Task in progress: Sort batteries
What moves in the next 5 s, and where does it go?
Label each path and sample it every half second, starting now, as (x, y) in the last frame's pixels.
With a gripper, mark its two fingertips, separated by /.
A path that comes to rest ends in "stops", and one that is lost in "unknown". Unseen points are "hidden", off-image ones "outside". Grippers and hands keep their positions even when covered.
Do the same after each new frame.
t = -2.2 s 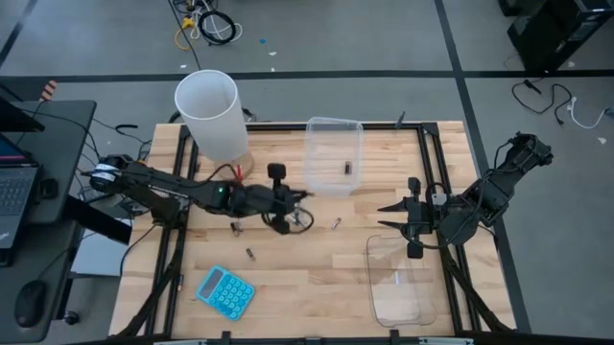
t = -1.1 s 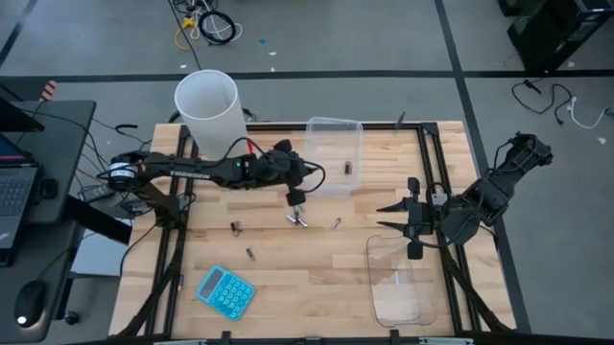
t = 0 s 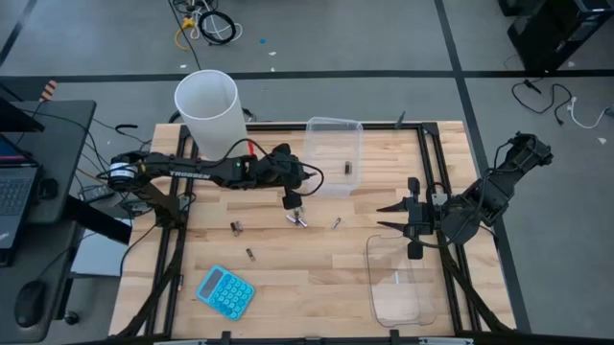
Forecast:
silver battery: (312, 174) (312, 174) (312, 174) (312, 174) (313, 174) (313, 173) (313, 173) (314, 175) (325, 185) (346, 195) (346, 195)
robot's left gripper: (307, 175)/(308, 176) (308, 174)/(308, 176) (307, 174)/(308, 176) (307, 173)/(308, 177) (308, 173)/(309, 176) (309, 172)/(310, 176) (309, 173)/(310, 176) (309, 173)/(310, 176) (309, 171)/(310, 177) (315, 171)/(316, 177) (291, 209)/(291, 216)

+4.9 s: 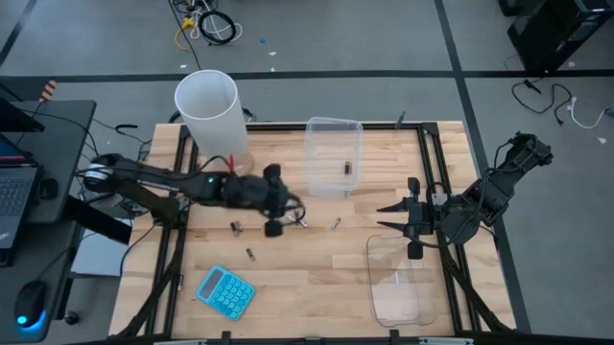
robot's left gripper: (299, 200)/(300, 207) (252, 226)/(254, 232) (235, 221)/(239, 225) (235, 223)/(240, 225) stops

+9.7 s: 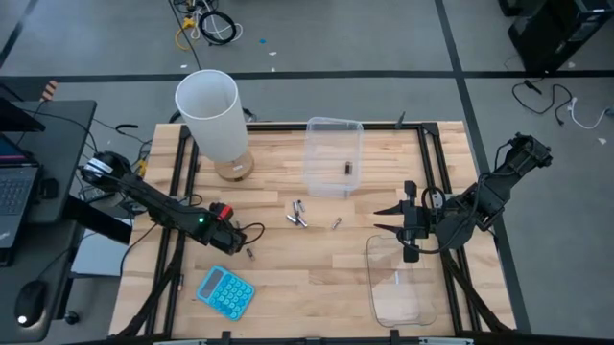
black and copper battery: hidden hidden (246, 227) (267, 219) (296, 193) (315, 172) (326, 166) (328, 168) (328, 168) (328, 168) (335, 176)
robot's left gripper: (225, 231)/(226, 232) (227, 229)/(228, 230) (234, 231)/(235, 232) (265, 219)/(266, 220) (298, 193)/(299, 194) (316, 159)/(317, 160) (325, 166)/(325, 168) stops

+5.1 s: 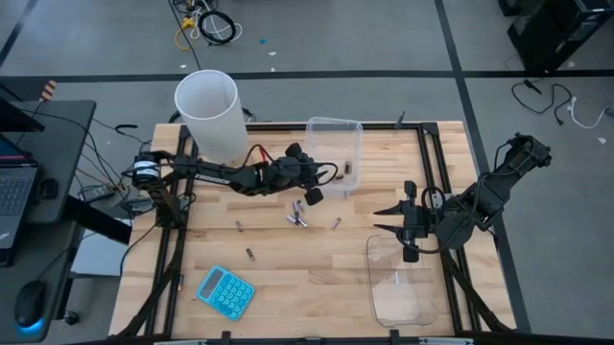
robot's left gripper: (324, 164)/(327, 171) (331, 167)/(334, 174) (324, 192)/(326, 199) (291, 221)/(292, 228) (258, 242)/(259, 249) (250, 244)/(250, 251) (251, 250)/(250, 257) stops

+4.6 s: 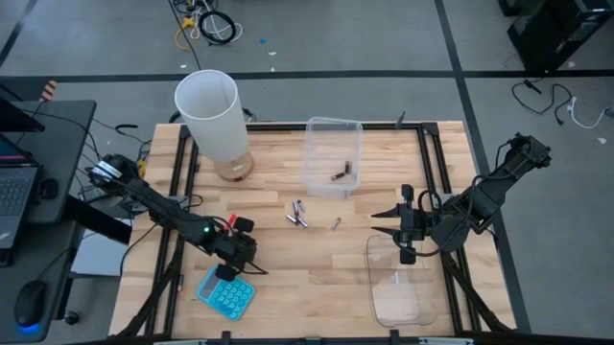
black and copper battery: hidden hidden hidden hidden hidden hidden hidden (294, 227) (307, 198) (320, 168) (323, 161)
robot's left gripper: (251, 249)/(248, 258) (253, 248)/(249, 257) (252, 249)/(249, 257) (251, 251)/(249, 256) (250, 254)/(249, 254) (253, 255)/(253, 256) (265, 256)/(265, 257) (296, 226)/(296, 226) (310, 170)/(310, 171) (328, 154)/(328, 155) (319, 162)/(319, 163)

